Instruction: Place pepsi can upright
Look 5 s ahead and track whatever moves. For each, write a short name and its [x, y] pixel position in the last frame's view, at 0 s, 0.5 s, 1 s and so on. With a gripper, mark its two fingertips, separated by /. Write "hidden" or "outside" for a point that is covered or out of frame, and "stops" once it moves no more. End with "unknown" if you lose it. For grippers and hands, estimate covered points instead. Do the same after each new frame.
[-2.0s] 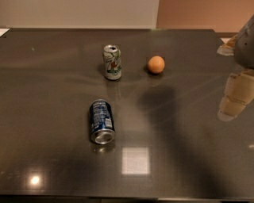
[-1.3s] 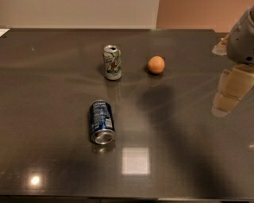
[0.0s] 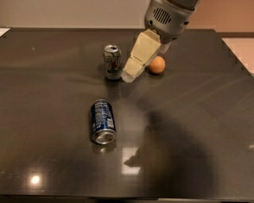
robot gripper: [126, 80]/[162, 52] [98, 89]/[146, 63] [81, 100]/[138, 76] [73, 99]/[134, 79] [66, 98]/[130, 81] [69, 114]/[134, 96] [70, 120]/[134, 100] [73, 118]/[136, 102] [73, 118]/[136, 104] [70, 118]/[133, 103] [78, 120]/[123, 108]

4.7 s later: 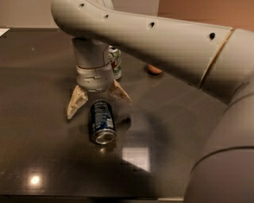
blue Pepsi can: [102, 122] [102, 122] [104, 120] [108, 113] [116, 99] [117, 90] [119, 84] [122, 81] [129, 79] [133, 78] [132, 77]
robot gripper: [69, 118]/[131, 103] [82, 120]/[119, 111] [88, 118]/[115, 110] [91, 111]/[118, 101] [98, 96]/[123, 86] [100, 84]/[122, 74] [102, 77]/[120, 67] [105, 75]/[120, 63] [114, 77]/[126, 60] [119, 79]/[129, 56] [119, 79]/[127, 56]

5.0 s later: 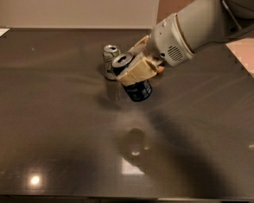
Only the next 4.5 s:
blue Pepsi can: [132, 77] [130, 83] [127, 86] [127, 90] [127, 95] [127, 100] [127, 105] [127, 107] [128, 108] [129, 109]
robot gripper: [119, 79]/[127, 56] [119, 84]/[127, 61] [119, 87]/[126, 66] [120, 91]/[126, 69] [121, 96]/[126, 73] [121, 101]/[125, 78] [121, 107]/[125, 84] [120, 109]/[125, 86] [123, 119]/[128, 80] [127, 129]/[131, 74]

